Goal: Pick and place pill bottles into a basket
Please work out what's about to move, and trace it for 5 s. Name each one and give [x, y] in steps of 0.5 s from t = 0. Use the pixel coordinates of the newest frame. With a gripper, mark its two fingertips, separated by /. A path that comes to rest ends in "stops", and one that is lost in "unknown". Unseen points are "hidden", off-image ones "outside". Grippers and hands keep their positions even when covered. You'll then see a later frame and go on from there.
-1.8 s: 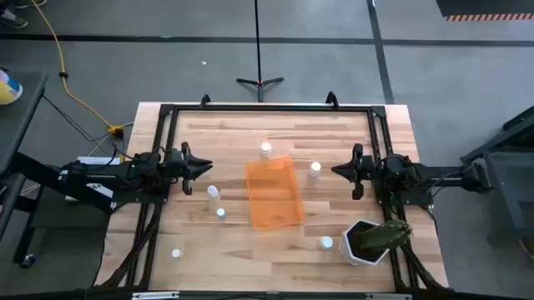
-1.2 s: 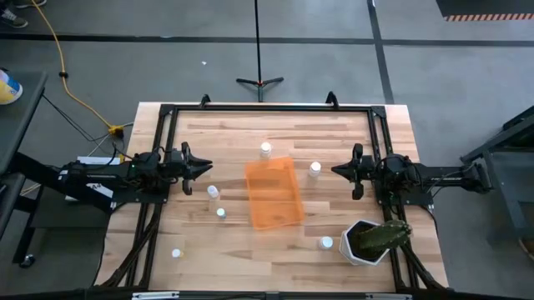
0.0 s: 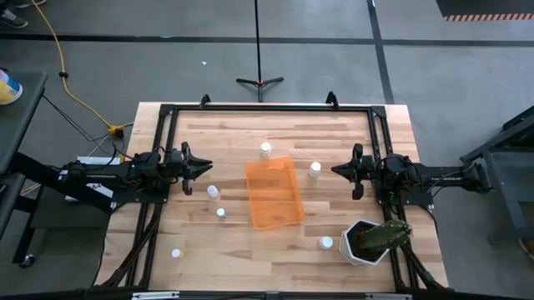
robot's right gripper: [331, 169]/[331, 169] [331, 169]/[331, 169] [331, 169]/[331, 169] [331, 169]/[331, 169] [331, 168]/[331, 168] [332, 167]/[332, 167] [332, 165]/[332, 165] [333, 158]/[335, 154] [334, 155]/[338, 146] [328, 154]/[332, 144] [316, 163]/[321, 151]

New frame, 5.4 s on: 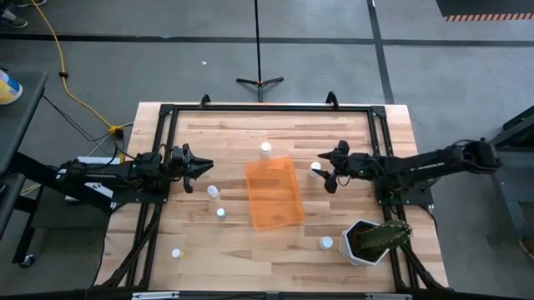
white pill bottle: [315, 171] [314, 171] [314, 170] [314, 169] [309, 163] [297, 159] [284, 161] [283, 165] [283, 168] [283, 170] hidden
robot's right gripper: [312, 169]/[317, 157] [312, 173]/[316, 160] [312, 173]/[316, 162] [312, 171]/[315, 163] [307, 166]/[309, 159] [297, 157]/[299, 149] [284, 164]/[285, 157] [282, 172]/[283, 164] [282, 171]/[284, 162] [276, 160]/[279, 150] [262, 152]/[267, 140]

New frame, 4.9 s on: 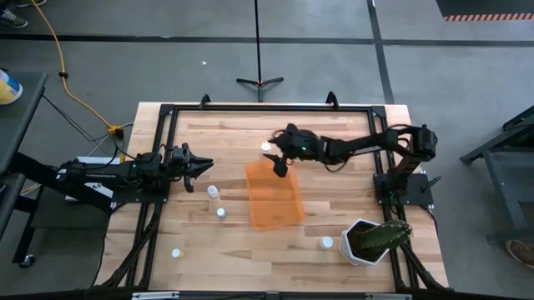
white pill bottle: [265, 151] [265, 151] [265, 151] [265, 151] [265, 151] [259, 152] [254, 163] [257, 174] [259, 183] [260, 192] [260, 196]
robot's right gripper: [264, 154]/[268, 142] [262, 150]/[267, 139] [262, 153]/[267, 141] [263, 152]/[266, 143] [263, 150]/[266, 144] [254, 148]/[256, 141] [250, 162]/[251, 154] [254, 172]/[254, 165] [254, 176]/[255, 166] [255, 166]/[257, 156] [259, 170]/[260, 159]

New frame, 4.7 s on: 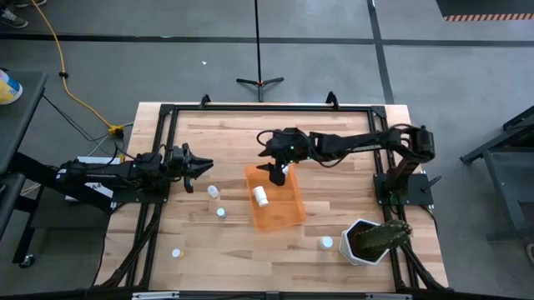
slim white pill bottle: [214, 193] [214, 193] [214, 193] [214, 193] [214, 193] [214, 193] [216, 189] [223, 179] [233, 171] [248, 172] [259, 173]
robot's left gripper: [212, 161]/[213, 165] [214, 170]/[213, 177] [217, 178]/[214, 194] [218, 184]/[215, 198] [217, 184]/[215, 198] [216, 185]/[214, 197] [218, 184]/[217, 194] [225, 171]/[225, 181] [234, 165]/[234, 175] [252, 165]/[252, 176] [261, 167]/[261, 178]
robot's right gripper: [257, 168]/[258, 157] [259, 171]/[261, 160] [266, 166]/[269, 156] [288, 153]/[292, 143] [290, 155]/[293, 145] stops

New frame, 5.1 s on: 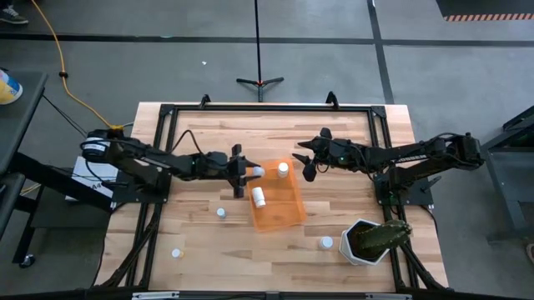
robot's left gripper: [260, 166]/[261, 176] [259, 166]/[260, 175] [258, 165]/[260, 178] [257, 172]/[256, 184] [234, 202]/[229, 214] [229, 204]/[223, 219] [224, 204]/[219, 219] [224, 205]/[220, 219] [225, 206]/[221, 219] stops

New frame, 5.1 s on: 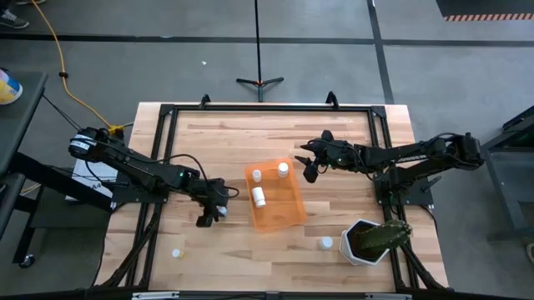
small white pill bottle: [222, 212] [230, 205] [242, 197] [252, 189] [258, 182] [264, 176] stops
robot's left gripper: [226, 209]/[224, 217] [232, 204]/[230, 213] [247, 191]/[244, 201] [262, 180]/[260, 189] [269, 171]/[267, 180] [269, 171]/[267, 179] [269, 171]/[267, 179] [269, 171]/[267, 179] [269, 172]/[267, 180] [269, 172]/[267, 181] [272, 166]/[269, 181]

